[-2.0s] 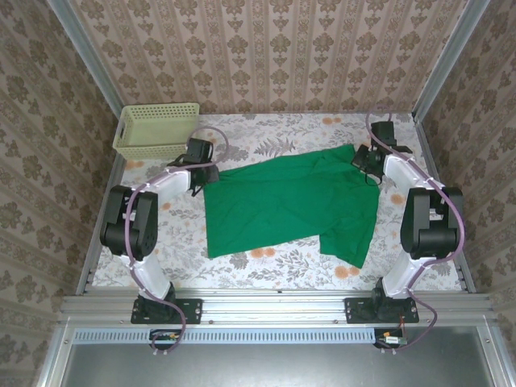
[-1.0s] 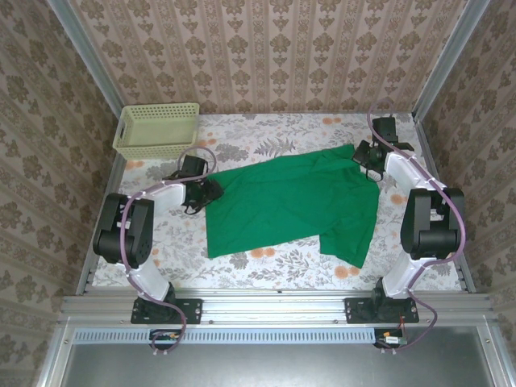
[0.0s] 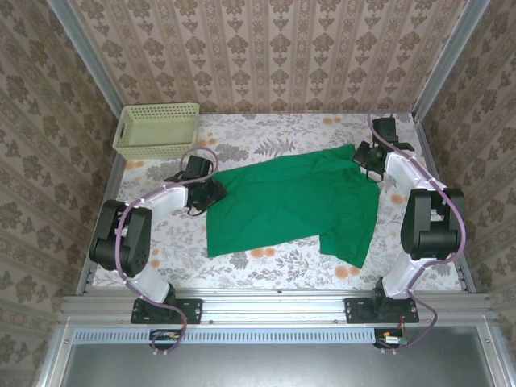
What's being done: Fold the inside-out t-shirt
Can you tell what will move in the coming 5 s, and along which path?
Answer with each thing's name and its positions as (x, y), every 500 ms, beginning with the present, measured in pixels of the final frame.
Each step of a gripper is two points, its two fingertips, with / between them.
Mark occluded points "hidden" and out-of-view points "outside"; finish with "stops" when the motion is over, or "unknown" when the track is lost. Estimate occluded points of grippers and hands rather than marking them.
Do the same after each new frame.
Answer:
robot's left gripper: (211, 202)/(222, 194) (216, 190)/(217, 190) (201, 143)/(201, 143) (202, 142)/(203, 142) (203, 152)/(203, 152) (203, 183)/(203, 183) (195, 181)/(205, 176) (219, 169)/(230, 165) (212, 180)/(222, 175) (213, 168)/(226, 162) (213, 174)/(225, 168)
robot's right gripper: (362, 159)/(363, 160) (365, 159)/(365, 159) (369, 119)/(369, 119) (363, 119)/(364, 120) (367, 140)/(368, 141) (371, 168)/(371, 169) (369, 165)/(382, 173) (339, 148)/(350, 154) (359, 155)/(366, 160) (359, 142)/(367, 147) (346, 144)/(353, 149)

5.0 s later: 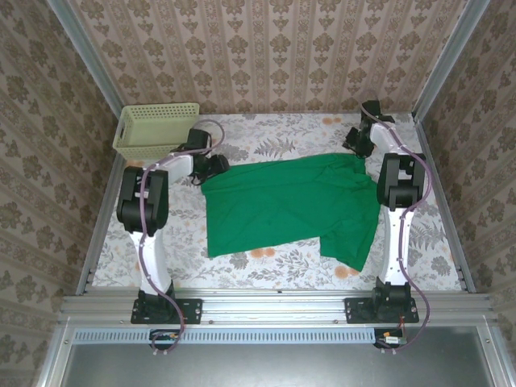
robot's left gripper: (213, 174)/(225, 168) (207, 177)/(219, 170) (211, 178)/(224, 172) (208, 177)/(220, 171) (214, 163)/(226, 156) (202, 157)/(220, 149) (199, 230)/(218, 225) (207, 239)/(219, 235) (210, 238)/(210, 238) stops
robot's right gripper: (348, 147)/(355, 151) (360, 149)/(365, 153) (347, 136)/(355, 140) (351, 151)/(357, 157) (361, 143)/(367, 148) (364, 140)/(375, 148) (359, 202)/(372, 209) (354, 232)/(370, 242) (358, 247)/(370, 256) (351, 254)/(361, 261) (348, 253)/(350, 254)

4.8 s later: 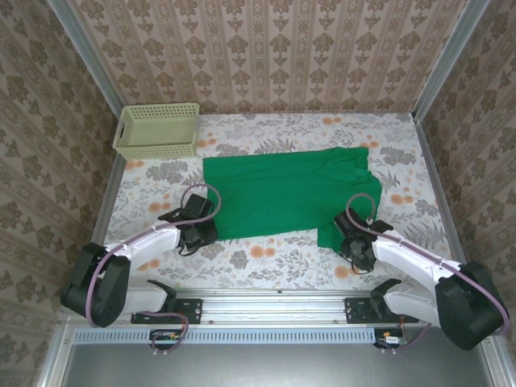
robot's left gripper: (208, 237)/(209, 237) (207, 235)/(207, 235) (207, 242)/(208, 242) (211, 224)/(212, 224) (206, 202)/(206, 202) (202, 197)/(210, 193) (220, 202)/(232, 198) (215, 209)/(227, 205) (212, 213)/(225, 209) (213, 203)/(225, 198) (213, 201)/(224, 196)
robot's right gripper: (349, 255)/(357, 260) (355, 246)/(356, 246) (390, 233)/(390, 233) (375, 209)/(376, 209) (370, 177)/(371, 177) (355, 163)/(370, 168) (349, 194)/(366, 200) (366, 207)/(379, 216) (369, 184)/(389, 196) (355, 182)/(379, 190) (355, 185)/(372, 190)

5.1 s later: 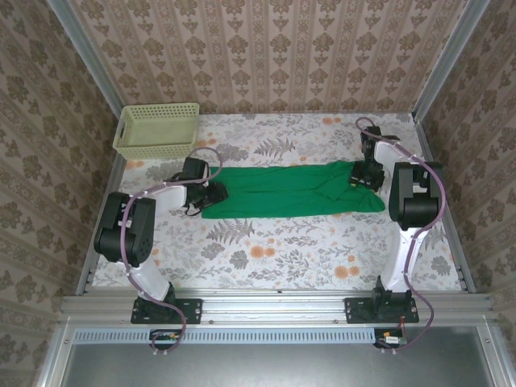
green t-shirt: (294, 190) (306, 201) (308, 203) (300, 205) (285, 208) (276, 210) (272, 210) (272, 210) (270, 210) stops
robot's left gripper: (212, 201)/(224, 196) (227, 213)/(239, 210) (221, 216)/(234, 211) (225, 219)/(236, 216) (230, 220)/(236, 218) (231, 220)/(235, 219) (228, 223)/(235, 220) (224, 212)/(239, 209) (249, 212)/(259, 212) (223, 221)/(223, 221) (225, 222)/(232, 220)
robot's right gripper: (357, 185)/(369, 189) (376, 189)/(378, 189) (377, 170)/(378, 170) (342, 172)/(343, 171) (289, 186)/(291, 186) (264, 188)/(266, 188) (244, 190)/(257, 191) (280, 182)/(296, 183) (295, 196)/(310, 199) (293, 203)/(308, 206) (290, 204)/(306, 204)

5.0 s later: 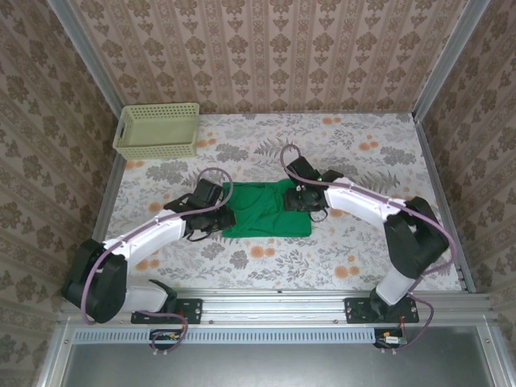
green t-shirt: (267, 210) (267, 210) (270, 213) (270, 214) (270, 214) (270, 214) (270, 214) (270, 214) (272, 218) (275, 224) (277, 227)
robot's left gripper: (225, 222)/(232, 220) (233, 226)/(238, 226) (233, 219)/(233, 219) (218, 237)/(229, 235) (222, 188)/(238, 186) (238, 193)/(245, 193) (220, 190)/(220, 189) (208, 189)/(221, 187) (235, 230)/(245, 229) (226, 210)/(236, 209) (219, 196)/(234, 193)
robot's right gripper: (290, 204)/(306, 204) (299, 227)/(313, 227) (313, 223)/(316, 223) (311, 226)/(324, 225) (300, 184)/(316, 183) (298, 191)/(313, 190) (306, 196)/(319, 196) (305, 187)/(320, 186) (289, 187)/(302, 186) (313, 216)/(326, 219) (295, 203)/(312, 205)

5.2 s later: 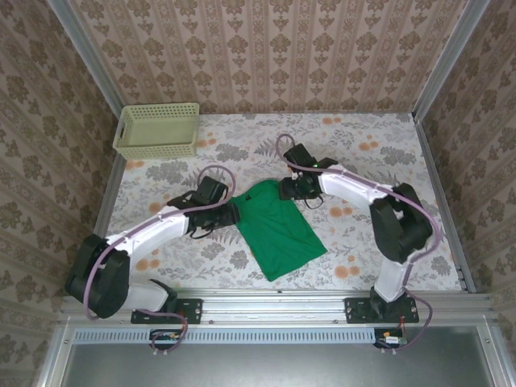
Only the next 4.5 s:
green t-shirt: (277, 228) (277, 228) (277, 228) (276, 231) (266, 218) (259, 183) (258, 181) (256, 198) (255, 206) (253, 209)
robot's left gripper: (220, 220)/(234, 216) (233, 220)/(246, 216) (236, 218)/(244, 215) (242, 215)/(243, 214) (239, 204)/(240, 204) (227, 134)/(228, 134) (244, 216)/(245, 216) (229, 206)/(230, 206) (218, 207)/(228, 205) (191, 212)/(208, 206)
robot's right gripper: (285, 194)/(301, 193) (280, 196)/(294, 194) (279, 197)/(289, 196) (278, 203)/(279, 203) (284, 199)/(285, 199) (284, 126)/(285, 126) (292, 206)/(293, 206) (282, 191)/(283, 191) (279, 193)/(290, 193) (250, 206)/(270, 199)

